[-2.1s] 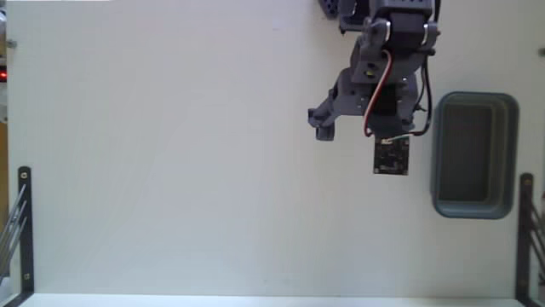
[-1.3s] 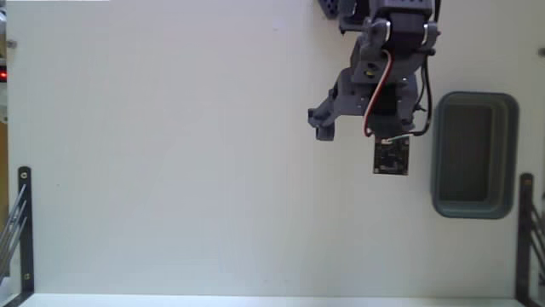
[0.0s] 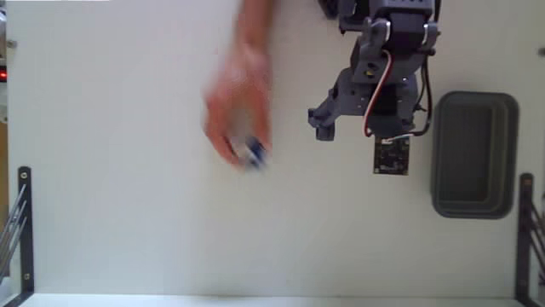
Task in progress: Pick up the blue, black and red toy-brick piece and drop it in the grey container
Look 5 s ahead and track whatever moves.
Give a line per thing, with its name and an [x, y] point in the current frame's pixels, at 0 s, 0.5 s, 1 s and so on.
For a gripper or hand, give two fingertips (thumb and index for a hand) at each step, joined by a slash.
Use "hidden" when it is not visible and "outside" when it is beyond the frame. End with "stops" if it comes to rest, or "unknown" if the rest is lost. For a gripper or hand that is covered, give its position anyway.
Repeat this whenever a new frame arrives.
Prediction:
blue, black and red toy-brick piece: [253, 154] [278, 180] stops
human hand: [267, 153]/[240, 166] [299, 159]/[250, 194] outside outside outside outside outside outside outside outside outside

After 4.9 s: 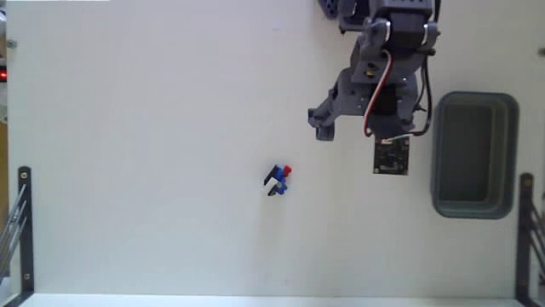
gripper: [368, 125]/[368, 56] [368, 125]/[368, 56] [368, 125]/[368, 56] [368, 125]/[368, 56] [368, 125]/[368, 56] [349, 123]/[360, 56] [324, 117]/[348, 54] [322, 116]/[347, 53] [314, 133]/[340, 69] [305, 157]/[330, 93] [296, 179]/[322, 114]

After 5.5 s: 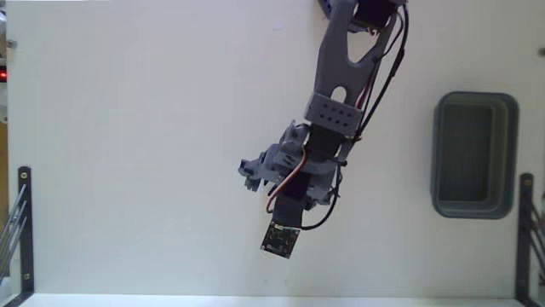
gripper: [290, 193]/[316, 129] [289, 196]/[314, 132] [288, 195]/[313, 133] [288, 192]/[312, 131] [288, 190]/[312, 130] [288, 190]/[312, 131] [288, 190]/[311, 133] [288, 190]/[310, 137] [288, 190]/[308, 140] [287, 191]/[307, 143] [287, 191]/[305, 146]

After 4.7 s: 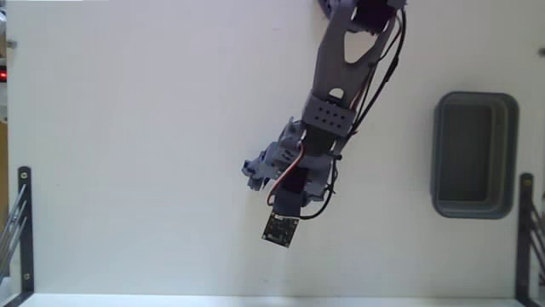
gripper: [287, 191]/[306, 144] [287, 191]/[305, 147] [287, 191]/[303, 151] [287, 191]/[302, 155] [287, 192]/[301, 158] [287, 192]/[299, 161] [287, 192]/[298, 165] [287, 192]/[296, 169] [287, 192]/[295, 172] stops

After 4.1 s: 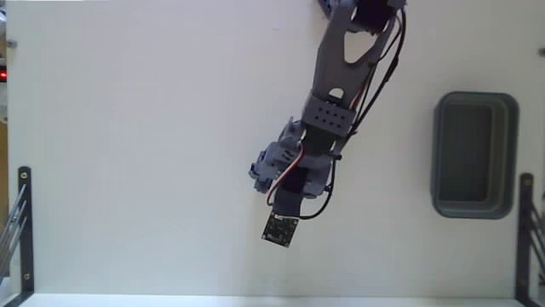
blue, black and red toy-brick piece: [278, 180] [278, 180] [278, 180] [278, 181] [278, 185] [278, 190] [279, 193] [290, 197] [319, 203] [365, 206] [414, 198]
gripper: [287, 192]/[295, 173] [287, 192]/[294, 175] [286, 192]/[293, 176] [286, 192]/[293, 175] [287, 194]/[294, 177] [288, 204]/[295, 185] [288, 206]/[296, 187] [290, 207]/[298, 188] [323, 216]/[327, 195] [369, 217]/[369, 196] [428, 207]/[422, 186]

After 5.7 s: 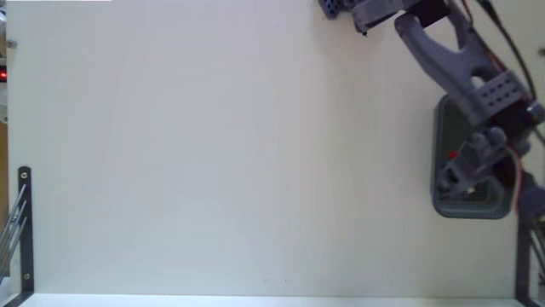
blue, black and red toy-brick piece: [461, 175] [471, 170] [473, 163] [463, 163] [456, 170] [456, 170] hidden hidden hidden hidden [456, 170]
gripper: [484, 178]/[472, 160] [503, 169]/[489, 152] [503, 170]/[489, 152] [506, 167]/[456, 103] [506, 167]/[456, 103] [506, 167]/[456, 103] [504, 165]/[454, 102] [486, 165]/[442, 99] [452, 163]/[419, 93] [416, 153]/[396, 81] [388, 138]/[379, 67]

